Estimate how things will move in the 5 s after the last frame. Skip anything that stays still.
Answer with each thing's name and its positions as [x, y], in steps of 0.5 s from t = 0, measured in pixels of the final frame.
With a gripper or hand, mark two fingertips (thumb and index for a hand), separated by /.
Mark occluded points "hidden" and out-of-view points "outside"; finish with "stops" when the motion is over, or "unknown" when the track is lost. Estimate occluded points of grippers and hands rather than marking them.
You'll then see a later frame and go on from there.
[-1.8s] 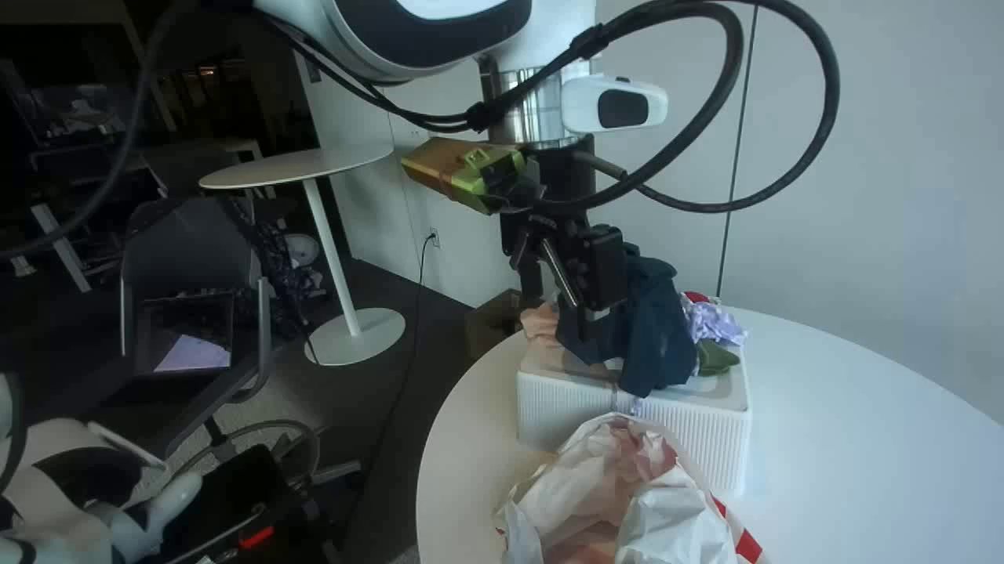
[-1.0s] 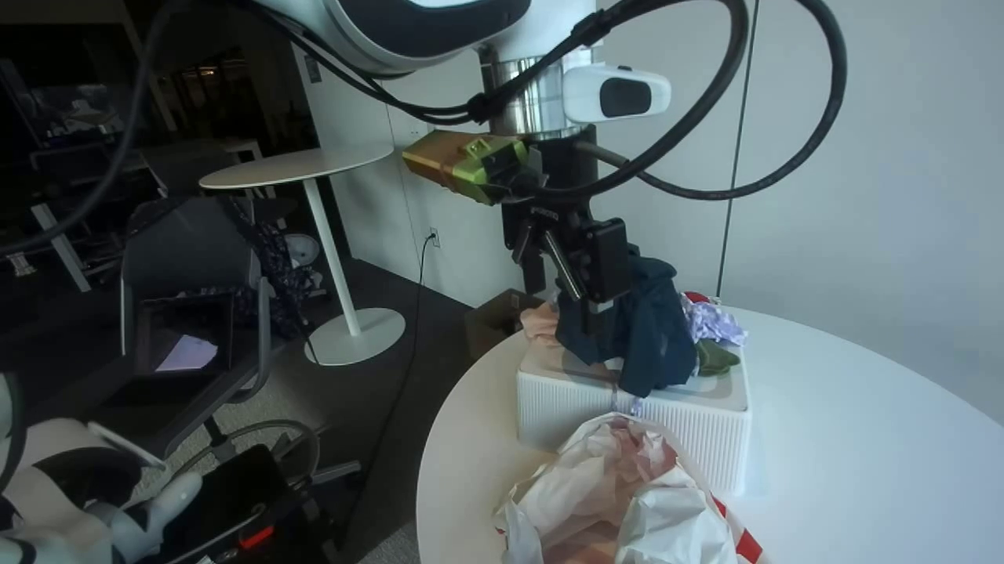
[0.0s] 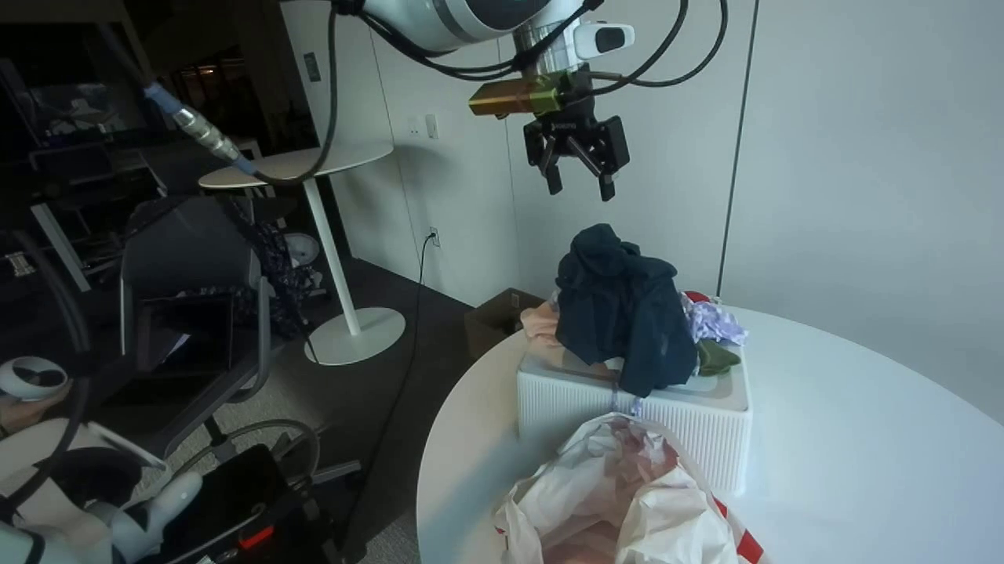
dark blue cloth: [626, 312] [626, 312] [626, 312] [626, 312] [626, 313] [620, 293] [609, 261] [578, 247] [537, 275] [500, 317] [485, 358]
human hand: [35, 385]/[66, 393] [29, 388]/[58, 396] [23, 390]/[50, 399] [17, 394]/[42, 404] outside outside outside outside outside outside outside
gripper: [615, 200]/[565, 196] [628, 221]/[579, 218] [621, 241]/[574, 236] [633, 258]/[589, 256] [620, 260]/[604, 259] [617, 216]/[610, 216] [608, 152]/[601, 152] [570, 127]/[565, 125] [523, 169]/[520, 166] [481, 212]/[477, 209] [459, 273]/[454, 270]

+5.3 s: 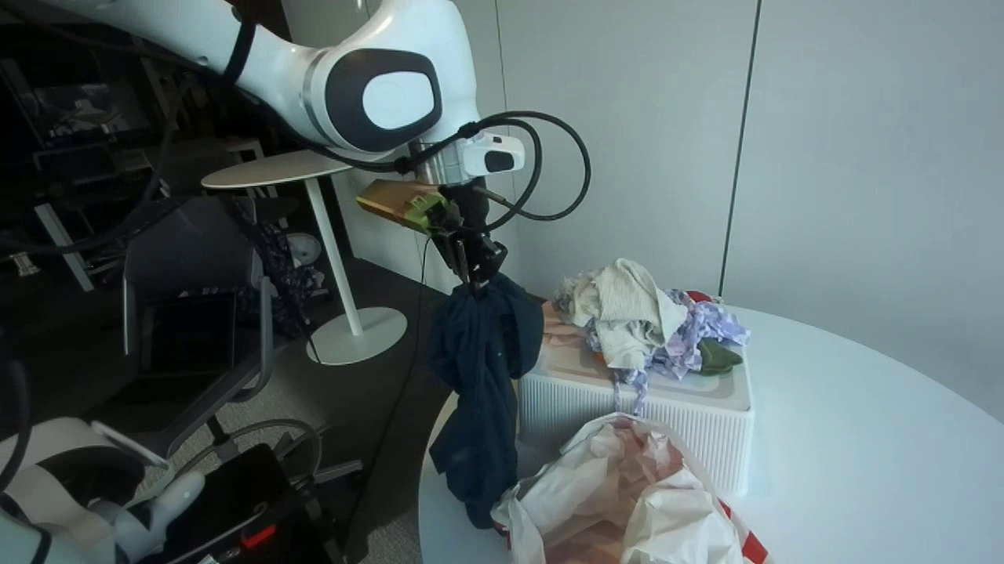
dark blue cloth: [482, 392] [520, 409] [523, 436] [519, 462] [519, 469] [518, 472] [518, 471] [520, 470] [524, 471] [521, 461] [508, 425]
gripper: [485, 300]/[479, 298] [522, 348]/[517, 346] [543, 405]/[538, 402] [535, 449]/[530, 446] [541, 461]/[521, 449] [544, 463]/[506, 442] [540, 455]/[502, 435] [560, 457]/[521, 437] [568, 466]/[528, 449] [563, 463]/[536, 452] [536, 442]/[527, 437]

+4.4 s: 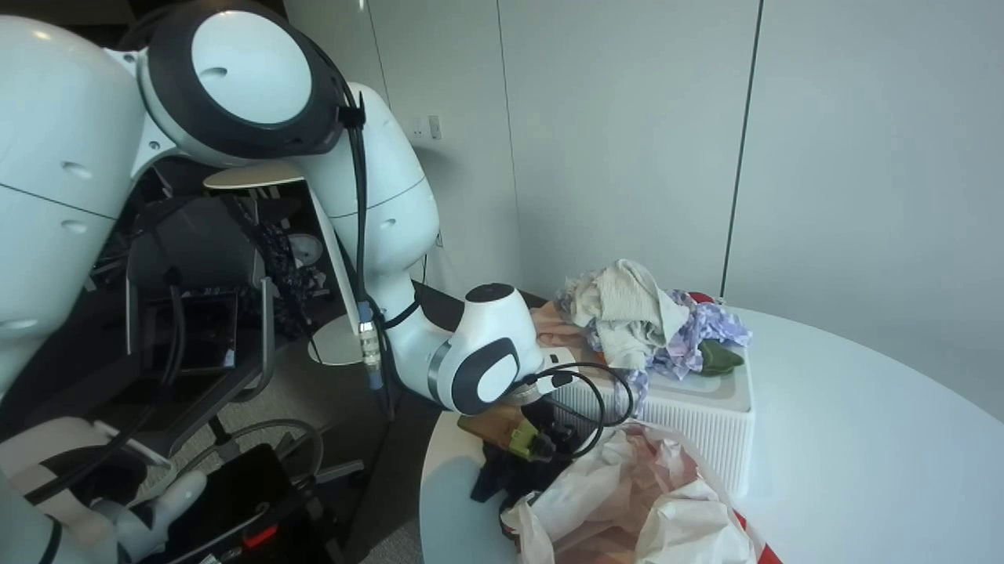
dark blue cloth: [524, 468] [511, 432] [497, 396] [485, 360] [491, 343] [520, 378] [561, 409] [577, 432] [593, 456] [569, 474] [567, 472]
gripper: [566, 465]/[534, 452] [543, 449]/[533, 443] [516, 392]/[508, 386] [492, 321]/[484, 314] [484, 293]/[479, 284] [502, 328]/[501, 318] [546, 348]/[546, 337] [579, 375]/[578, 365] [582, 415]/[582, 404] [557, 436]/[558, 425] [524, 463]/[526, 451]

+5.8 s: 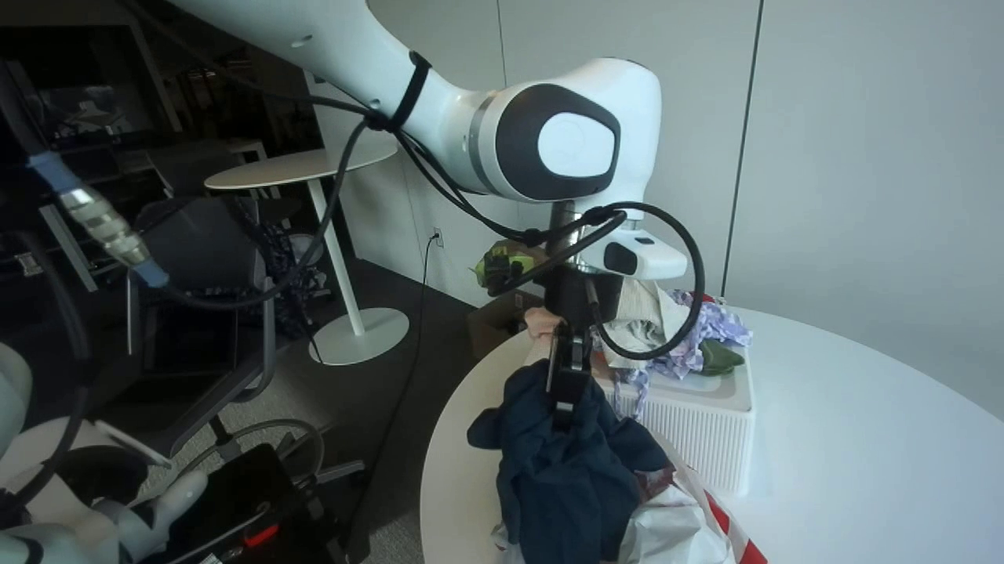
dark blue cloth: [566, 467] [592, 490] [598, 513] [607, 535] [614, 539] [621, 538] [628, 536] stops
white and red plastic bag: [627, 514] [634, 521] [639, 528] [645, 533] [650, 534] [656, 533] stops
gripper: [562, 427]/[562, 418] [597, 450]/[596, 441] [602, 517]/[603, 506] outside outside/[637, 552] outside/[675, 540] [658, 437]/[657, 391] [627, 389]/[611, 354] [625, 407]/[609, 371] [621, 447]/[596, 413] [626, 468]/[592, 435]

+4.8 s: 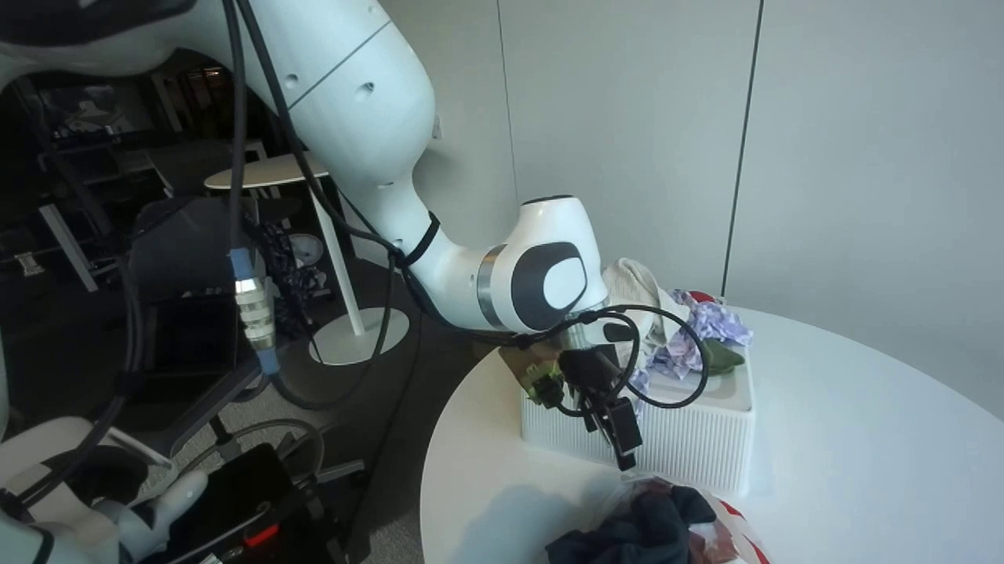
dark blue cloth: [631, 534] [631, 534] [631, 535] [630, 537] [628, 539] [624, 541] [620, 538] [623, 538] [616, 534] [604, 531] [598, 531]
white and red plastic bag: [662, 531] [662, 531] [662, 531] [662, 532] [662, 533] [661, 533] [651, 528] [634, 514] [627, 497] [620, 491] [616, 499]
gripper: [626, 463]/[595, 430] [619, 475]/[584, 441] [631, 507]/[595, 469] [634, 522]/[599, 479] [635, 526]/[617, 499] [625, 514]/[624, 512] [613, 487]/[611, 482] [609, 452]/[607, 446] [589, 411]/[587, 406] [575, 400]/[572, 394] [588, 435]/[575, 400]

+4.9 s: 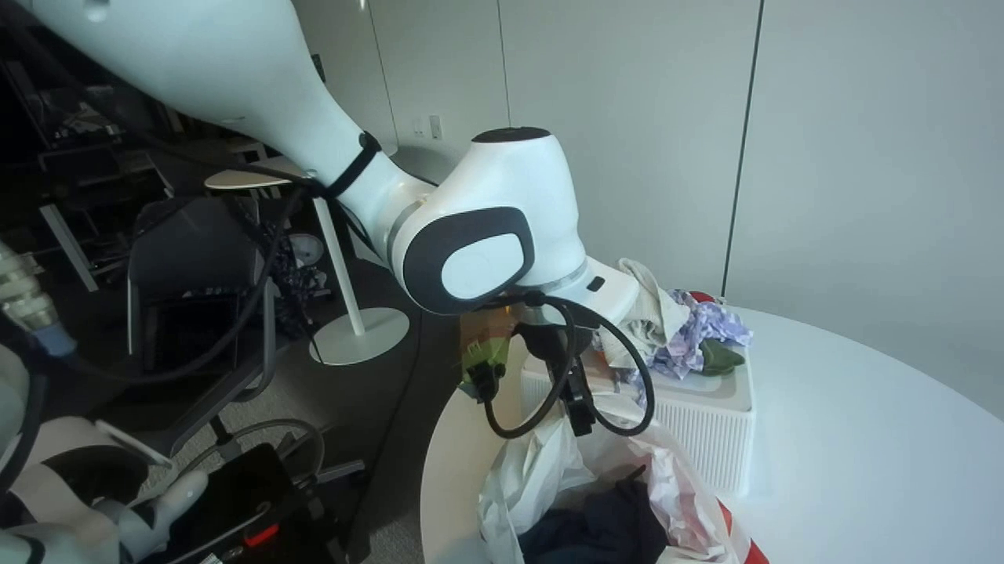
off-white towel: [626, 310] [626, 310] [626, 310] [626, 310] [626, 310] [626, 313] [628, 317] [631, 319] [633, 315] [635, 318] [626, 355]
human hand: outside outside outside [52, 311]/[78, 308] [61, 321]/[96, 323] [59, 327]/[93, 334] [46, 330]/[78, 340] [28, 327]/[60, 337] outside outside outside
gripper: [583, 430]/[572, 401] [602, 406]/[584, 362] [619, 325]/[598, 292] [620, 277]/[593, 251] [626, 283]/[595, 262] [636, 301]/[603, 282] [640, 310]/[613, 296] [629, 308]/[622, 304] [633, 297]/[629, 295] [622, 287]/[619, 283] [605, 304]/[603, 298]

